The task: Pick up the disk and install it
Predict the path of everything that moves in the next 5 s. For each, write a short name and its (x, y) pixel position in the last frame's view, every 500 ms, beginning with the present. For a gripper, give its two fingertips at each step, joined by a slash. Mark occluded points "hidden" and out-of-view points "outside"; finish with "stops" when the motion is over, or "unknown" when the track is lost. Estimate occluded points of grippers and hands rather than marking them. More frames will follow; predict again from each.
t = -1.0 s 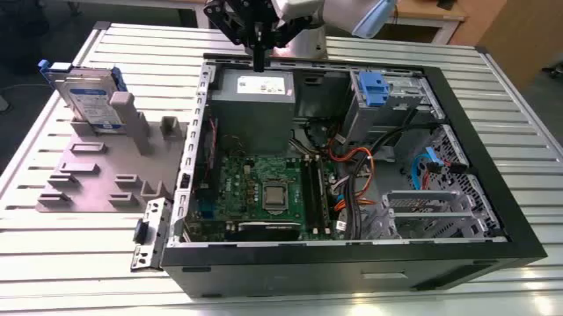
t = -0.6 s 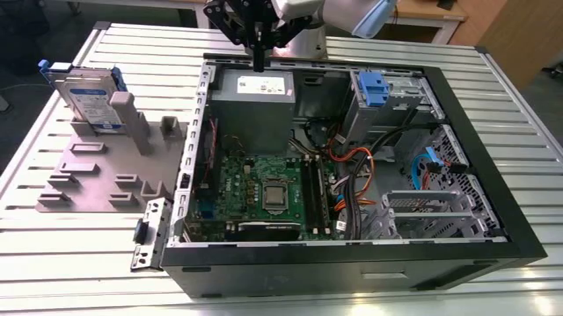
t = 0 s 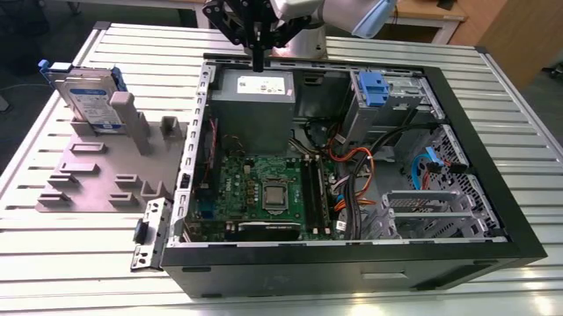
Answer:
gripper: (260, 68)/(260, 68) (260, 68)/(259, 68) (258, 68)/(258, 68) (254, 71)/(254, 71) (253, 71)/(253, 71) (253, 72)/(252, 72) (252, 72)/(252, 72) (252, 73)/(251, 73) (251, 73)/(251, 73) (248, 74)/(248, 74) (246, 74)/(245, 74)

